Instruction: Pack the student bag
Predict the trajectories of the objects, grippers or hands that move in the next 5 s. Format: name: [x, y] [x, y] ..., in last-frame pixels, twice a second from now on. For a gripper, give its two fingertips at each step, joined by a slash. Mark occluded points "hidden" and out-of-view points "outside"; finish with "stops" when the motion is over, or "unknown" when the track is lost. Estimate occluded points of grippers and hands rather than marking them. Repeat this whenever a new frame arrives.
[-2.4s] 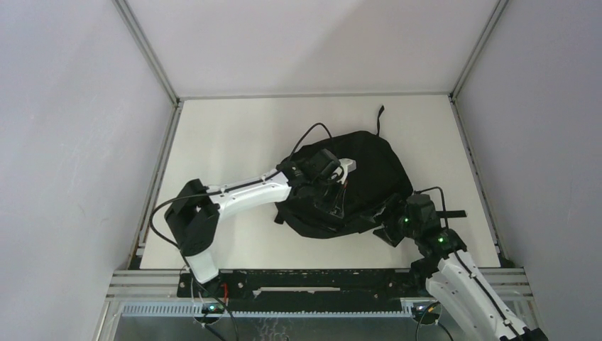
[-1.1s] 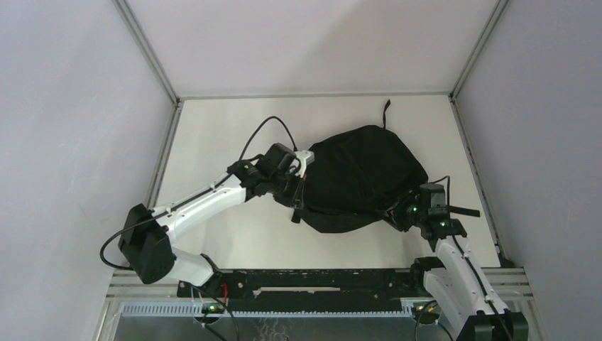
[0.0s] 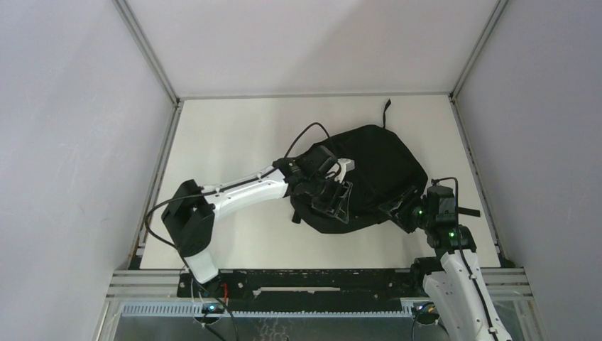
robot's left gripper: [335, 216]/[348, 221] [344, 218]/[350, 220] [348, 220]/[348, 220] [347, 217]/[347, 217] [343, 219]/[343, 219] [336, 218]/[336, 218] [311, 204]/[311, 204] [327, 225]/[337, 233] [342, 221]/[354, 229] [347, 223]/[357, 228] [354, 225]/[361, 229]
robot's right gripper: [381, 206]/[389, 216] [381, 207]/[389, 216] [380, 207]/[388, 217] [362, 207]/[370, 221] [359, 208]/[366, 222] [366, 213]/[366, 213] [385, 216]/[385, 216] stops

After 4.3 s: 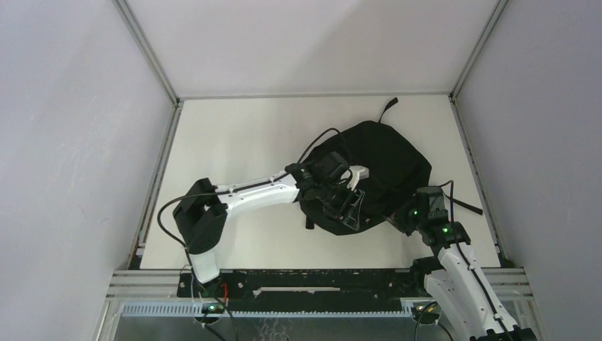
robot's left gripper: [346, 221]/[358, 227] [352, 223]/[360, 228] [357, 226]/[364, 229] [354, 224]/[361, 229] [354, 227]/[354, 227] [347, 220]/[347, 220] [331, 222]/[331, 222] [331, 217]/[339, 222] [338, 230]/[348, 236] [344, 227]/[354, 232] [349, 228]/[355, 231]

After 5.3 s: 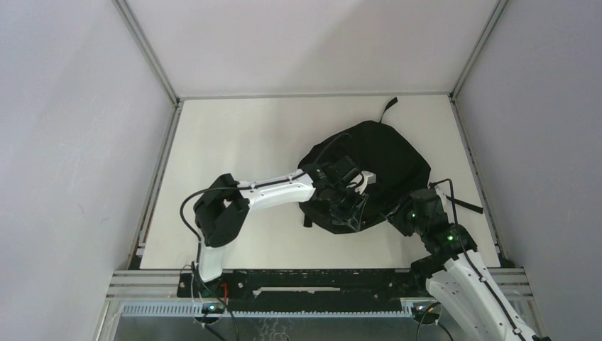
robot's left gripper: [353, 226]/[359, 229] [359, 224]/[362, 226] [356, 225]/[364, 230] [362, 232]/[362, 232] [368, 230]/[368, 230] [381, 226]/[381, 226] [364, 212]/[373, 219] [337, 209]/[349, 220] [339, 216]/[345, 222] [343, 217]/[343, 217] [343, 215]/[343, 215]
robot's right gripper: [383, 212]/[389, 219] [382, 212]/[389, 219] [382, 213]/[389, 220] [385, 211]/[393, 221] [379, 212]/[387, 221] [380, 212]/[388, 222] [379, 215]/[387, 224] [364, 228]/[374, 234] [372, 231]/[373, 232] [377, 229]/[377, 229] [381, 227]/[381, 227]

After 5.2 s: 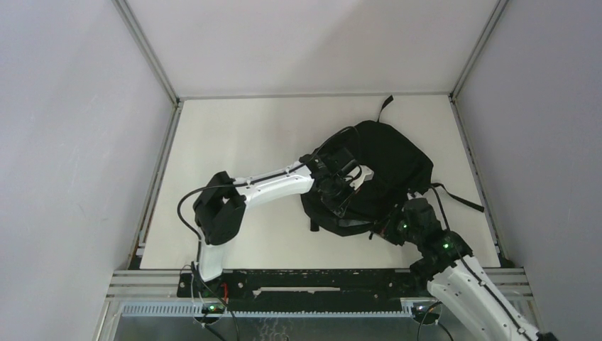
robot's left gripper: [342, 215]/[342, 215] [330, 202]/[337, 208] [339, 218]/[348, 224] [338, 228]/[349, 236] [337, 231]/[347, 238] [343, 234]/[345, 235] [346, 231]/[346, 231] [346, 232]/[346, 232] [316, 210]/[316, 210] [317, 200]/[317, 200] [320, 201]/[320, 201]
robot's right gripper: [371, 230]/[371, 230] [344, 228]/[354, 233] [380, 208]/[393, 220] [381, 210]/[394, 222] [381, 215]/[394, 227] [381, 216]/[394, 228] [372, 218]/[385, 232] [374, 218]/[376, 222] [385, 218]/[385, 218] [396, 199]/[407, 212] [366, 202]/[380, 201]

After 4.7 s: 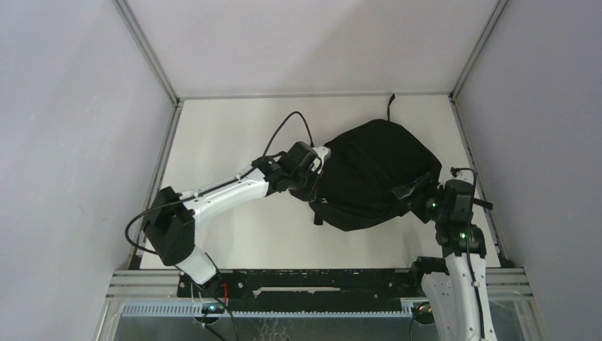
black backpack: [374, 175] [374, 175] [374, 175] [374, 175] [374, 175] [374, 175] [374, 175] [374, 175] [371, 180] [370, 185] [365, 184]
robot's left gripper: [314, 198]/[314, 198] [320, 200]/[320, 200] [319, 193]/[319, 193] [303, 196]/[318, 202] [312, 201]/[325, 204] [315, 212]/[322, 214] [315, 213]/[316, 214] [314, 209]/[314, 209] [313, 200]/[313, 200] [307, 189]/[307, 189] [294, 178]/[294, 178]
robot's right gripper: [394, 190]/[407, 202] [346, 210]/[364, 202] [327, 213]/[345, 195] [335, 212]/[355, 196] [337, 210]/[357, 195] [337, 211]/[357, 195] [336, 212]/[355, 197] [331, 219]/[348, 202] [338, 210]/[338, 210] [342, 213]/[342, 213] [345, 220]/[352, 213]

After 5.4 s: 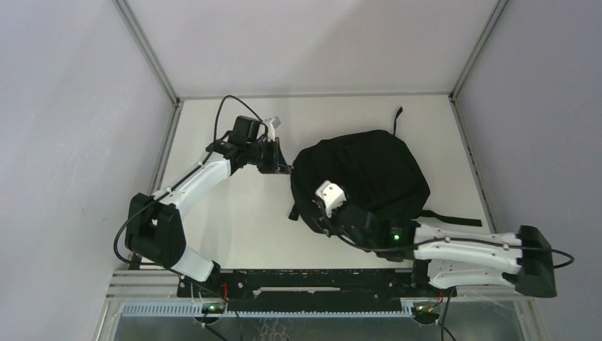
black backpack: [359, 183] [360, 183] [363, 188] [368, 194] [370, 196] [372, 198] [374, 199] [377, 199] [380, 202] [383, 199] [406, 174]
robot's left gripper: [290, 172]/[290, 172] [290, 172]/[290, 172] [290, 172]/[290, 172] [299, 181]/[299, 181] [308, 172]/[308, 172] [317, 169]/[317, 169] [322, 172]/[322, 172] [322, 172]/[322, 172] [326, 181]/[326, 181] [319, 146]/[333, 144] [278, 135]/[296, 136]
robot's right gripper: [318, 214]/[332, 200] [288, 196]/[299, 184] [305, 202]/[305, 202] [322, 229]/[322, 229] [334, 236]/[334, 236] [330, 252]/[342, 239] [309, 218]/[332, 204] [317, 216]/[317, 216] [325, 236]/[325, 236] [336, 222]/[336, 222] [352, 163]/[354, 162]

